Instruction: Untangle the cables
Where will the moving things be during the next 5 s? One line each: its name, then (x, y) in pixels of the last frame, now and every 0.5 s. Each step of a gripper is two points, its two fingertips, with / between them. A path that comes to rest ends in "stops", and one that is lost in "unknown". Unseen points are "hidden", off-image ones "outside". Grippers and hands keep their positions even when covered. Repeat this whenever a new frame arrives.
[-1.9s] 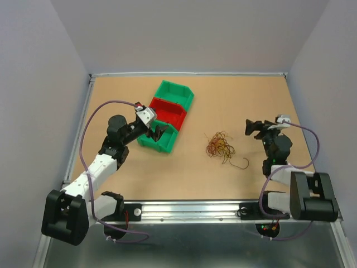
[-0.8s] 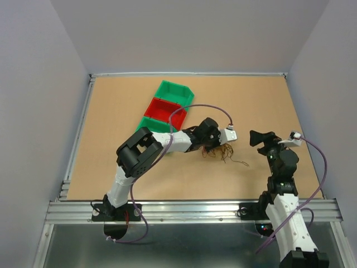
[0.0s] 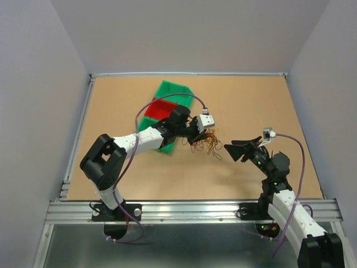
tangled cable bundle: (205, 141) (204, 141) (202, 138) (202, 141) (223, 151) (218, 142) (214, 124) (207, 132) (203, 148) stops
single dark brown cable: (210, 145) (208, 145) (209, 139) (209, 139) (223, 145) (217, 134) (212, 113) (234, 89) (279, 81) (264, 91) (221, 101)
robot's left gripper: (206, 137)/(206, 137) (205, 138)/(205, 138) (195, 124)/(201, 133) (192, 116)/(200, 132) (206, 118)/(211, 135) (218, 121)/(221, 135) (220, 109)/(220, 109) (221, 111)/(222, 113) (215, 134)/(215, 136) (211, 127)/(216, 138) (198, 111)/(206, 125)
robot's right gripper: (224, 145)/(230, 141) (209, 158)/(211, 157) (222, 146)/(222, 146) (226, 145)/(226, 145) (215, 113)/(215, 113) (208, 101)/(208, 101) (205, 77)/(205, 77) outside outside outside (213, 6)/(213, 6)

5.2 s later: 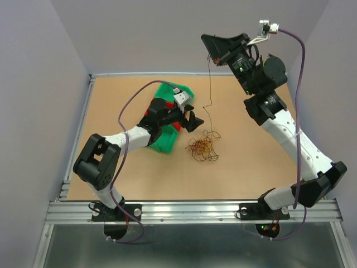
single dark brown cable: (208, 106) (197, 115) (201, 116) (200, 118) (194, 110) (189, 121) (188, 123) (183, 121) (180, 120) (171, 115) (156, 113)
robot's left gripper: (193, 107)/(203, 120) (188, 105)/(196, 118) (198, 110)/(205, 123) (213, 112)/(213, 113) (194, 103)/(194, 103) (189, 104)/(189, 104) (192, 112)/(192, 112) (186, 107)/(186, 107) (186, 107)/(186, 107) (176, 99)/(176, 99) (139, 89)/(139, 89)
robot's right gripper: (203, 33)/(203, 33) (198, 61)/(198, 61) (197, 62)/(197, 62) (194, 70)/(194, 70) (222, 128)/(222, 128) (211, 149)/(211, 149) (194, 139)/(194, 139) (174, 142)/(181, 131) (168, 139)/(175, 129) (172, 128)/(172, 128) (167, 126)/(167, 126)

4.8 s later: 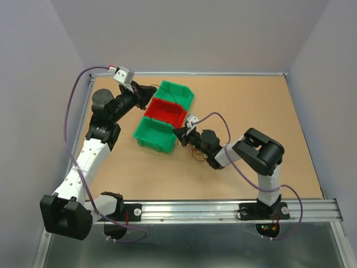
single dark brown cable: (161, 112) (149, 115) (143, 119) (150, 129) (157, 134) (161, 137) (162, 138) (163, 139) (163, 140) (164, 140) (166, 138)
robot's left gripper: (155, 88)/(155, 88) (134, 102)/(134, 102) (126, 97)/(126, 97) (137, 105)/(137, 105) (156, 118)/(156, 118) (150, 127)/(150, 127) (147, 135)/(147, 135) (148, 126)/(148, 126) (157, 132)/(157, 141) (155, 117)/(157, 128) (155, 114)/(158, 127)
robot's right gripper: (172, 129)/(172, 129) (155, 117)/(155, 117) (161, 141)/(169, 130) (162, 132)/(172, 122) (178, 126)/(190, 118) (181, 127)/(194, 119) (180, 131)/(192, 123) (180, 131)/(192, 123) (187, 130)/(199, 122) (188, 129)/(200, 121) (186, 134)/(198, 126)

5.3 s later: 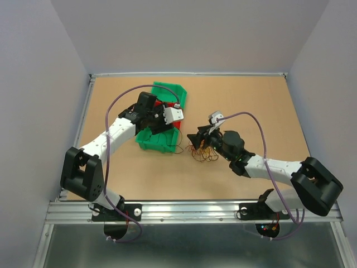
single dark brown cable: (167, 137) (165, 137) (164, 137) (163, 138) (161, 137) (158, 135) (157, 135) (156, 136) (157, 136) (158, 136) (160, 136)
robot's left gripper: (162, 116)/(165, 128) (157, 109)/(166, 120) (148, 115)/(159, 125) (148, 113)/(159, 123) (148, 117)/(159, 127) (140, 112)/(151, 119) (138, 115)/(149, 121) (136, 108)/(147, 115) (138, 110)/(149, 118) stops
robot's right gripper: (188, 133)/(198, 127) (176, 151)/(184, 138) (173, 146)/(182, 134) (173, 142)/(177, 134) (173, 140)/(173, 140) (159, 126)/(159, 126) (154, 132)/(154, 132) (156, 139)/(156, 139) (156, 133)/(158, 130) (161, 133)/(169, 124) (171, 122)/(179, 115)

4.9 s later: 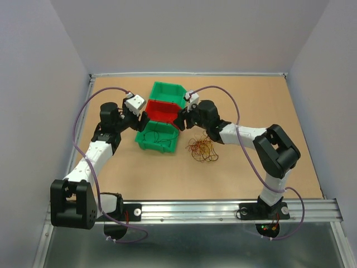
robot's left gripper: (140, 110)/(150, 118) (140, 110)/(150, 118) (140, 110)/(150, 118) (140, 110)/(150, 118) (141, 113)/(151, 121) (138, 113)/(149, 120) (136, 111)/(147, 119) (136, 111)/(147, 118) (139, 109)/(150, 118) (148, 115)/(157, 125) (147, 116)/(156, 126)
robot's right gripper: (172, 122)/(180, 115) (169, 129)/(175, 124) (170, 130)/(172, 127) (171, 127)/(171, 127) (163, 137)/(163, 137) (155, 136)/(155, 136) (162, 142)/(162, 142) (157, 140)/(161, 135) (163, 135)/(169, 127) (171, 138)/(178, 131) (173, 135)/(173, 135)

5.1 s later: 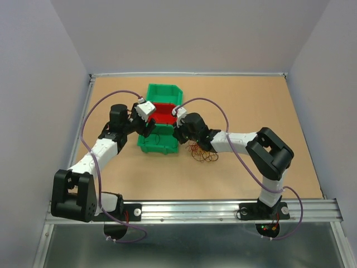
single dark brown cable: (158, 137) (158, 138) (157, 141) (155, 146) (155, 146) (156, 144) stops
green bin: (158, 139) (160, 139) (160, 141) (158, 147) (158, 147) (159, 144) stops
red bin: (162, 114) (162, 114) (163, 116) (163, 121) (163, 121) (164, 119) stops
green bin: (165, 94) (165, 95) (166, 97) (168, 102) (168, 102) (168, 99) stops
robot's left gripper: (147, 116)/(156, 126) (141, 113)/(152, 121) (139, 112)/(150, 120) (132, 112)/(144, 118) (124, 106)/(138, 112) (121, 108)/(139, 115) (138, 111)/(151, 124) (187, 104)/(194, 119) (192, 122)/(198, 134) (198, 130)/(202, 138) (201, 141)/(201, 141)
robot's right gripper: (172, 135)/(172, 135) (159, 130)/(159, 130) (160, 144)/(160, 144) (157, 153)/(158, 152) (156, 148)/(160, 139) (156, 132)/(166, 117) (190, 119)/(207, 111) (216, 126)/(236, 127) (218, 124)/(235, 126) (231, 125)/(246, 130) (230, 128)/(243, 130)

